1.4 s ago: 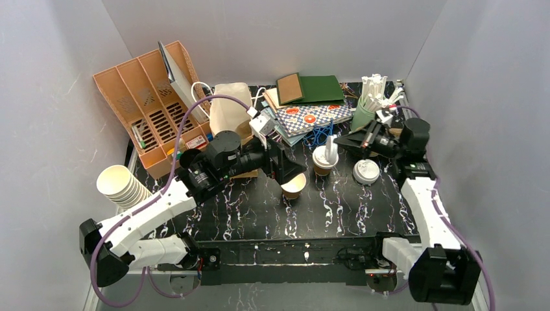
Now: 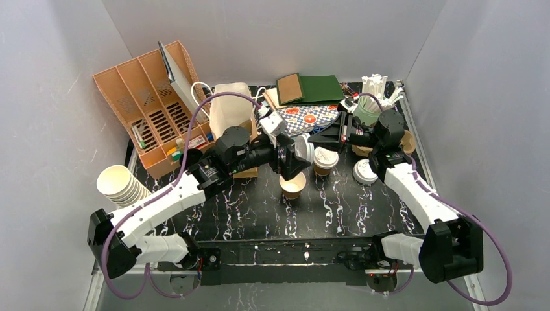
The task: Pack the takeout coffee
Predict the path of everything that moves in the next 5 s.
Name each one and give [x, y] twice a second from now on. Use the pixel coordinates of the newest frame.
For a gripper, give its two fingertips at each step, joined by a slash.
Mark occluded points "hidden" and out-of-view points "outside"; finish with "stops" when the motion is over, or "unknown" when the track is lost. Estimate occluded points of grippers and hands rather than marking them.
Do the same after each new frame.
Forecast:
white plastic cup lid: [303, 149] [305, 153] [306, 156] [307, 157] [306, 156] [305, 154] [304, 154] [303, 153] [293, 156] hidden [290, 179]
robot's left gripper: [295, 142]/[311, 163] [291, 145]/[301, 175] [294, 144]/[296, 177] [297, 138]/[301, 171] [301, 140]/[303, 172] [303, 140]/[305, 171] [304, 139]/[306, 169] [303, 139]/[306, 168] [289, 145]/[295, 172] [284, 151]/[296, 174] [282, 164]/[298, 184]
robot's right gripper: [308, 139]/[308, 139] [307, 142]/[307, 142] [309, 149]/[309, 149] [309, 150]/[309, 150] [308, 146]/[308, 146] [308, 144]/[308, 144] [308, 144]/[308, 144] [309, 141]/[307, 149] [311, 134]/[314, 146] [314, 142]/[323, 153] [321, 149]/[334, 160]

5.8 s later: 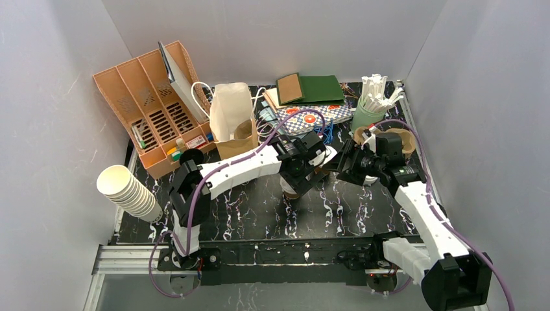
robot's left gripper: [283, 174]/[300, 193] [285, 171]/[303, 191] [282, 165]/[302, 185] [252, 179]/[275, 187] [239, 187]/[259, 187] [245, 189]/[260, 188] [250, 189]/[262, 187] stops
robot's right gripper: [323, 166]/[337, 175] [328, 167]/[343, 175] [326, 177]/[336, 182] [313, 174]/[330, 171] [285, 182]/[306, 171] [282, 186]/[304, 173] stops

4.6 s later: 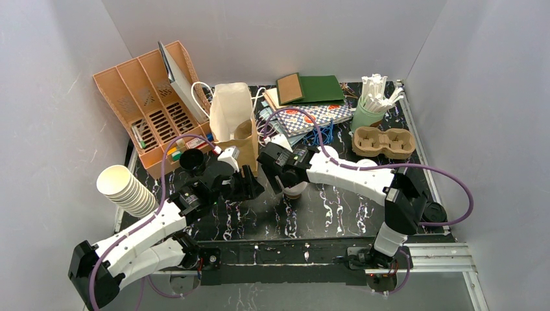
robot's right gripper: [282, 186]/[304, 174] [283, 185]/[303, 175] [285, 176]/[305, 168] [285, 177]/[304, 170] [286, 179]/[305, 172] [286, 181]/[305, 173] [286, 180]/[305, 173] [286, 175]/[306, 167] [291, 179]/[311, 172] stops

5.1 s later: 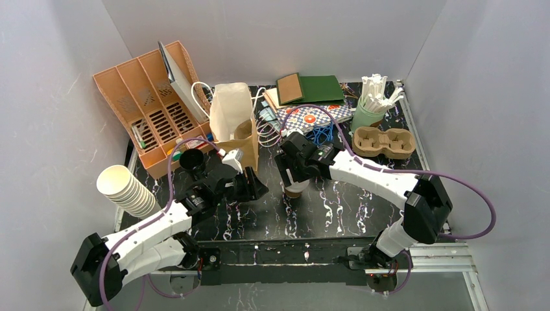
brown paper bag with white handles: [234, 128] [234, 128] [234, 128] [234, 128] [234, 128] [234, 128] [235, 127] [240, 123] stops
robot's left gripper: [257, 190]/[267, 188] [263, 188]/[270, 187] [265, 186]/[272, 185] [266, 187]/[273, 186] [265, 188]/[272, 187] [262, 187]/[270, 186] [272, 173]/[278, 173] [278, 168]/[287, 169] stops
robot's right gripper: [286, 181]/[306, 173] [285, 181]/[304, 173] [285, 182]/[304, 174] [284, 181]/[303, 173] [282, 186]/[302, 174] [281, 180]/[302, 168] [299, 175]/[309, 175] [304, 177]/[308, 179] [297, 179]/[301, 181] stops

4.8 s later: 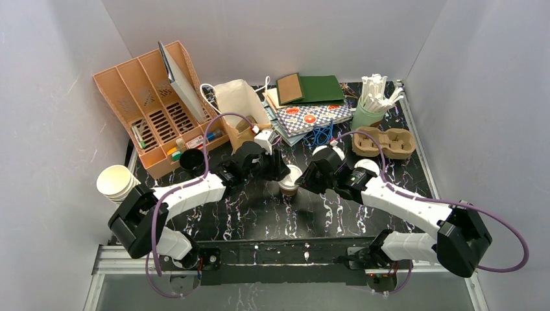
robot's left gripper: [281, 169]/[290, 171] [280, 171]/[288, 173] [279, 178]/[287, 179] [277, 173]/[282, 174] [279, 170]/[285, 171] [280, 172]/[285, 172] [280, 172]/[285, 172] [280, 172]/[284, 172] [277, 170]/[289, 172] [269, 161]/[284, 163] [248, 167]/[263, 169]
robot's right gripper: [297, 181]/[301, 183] [300, 178]/[304, 180] [301, 172]/[307, 174] [302, 172]/[306, 174] [300, 174]/[304, 175] [301, 174]/[303, 175] [301, 174]/[303, 175] [300, 173]/[302, 174] [298, 168]/[311, 171] [288, 169]/[311, 165] [283, 172]/[303, 161]

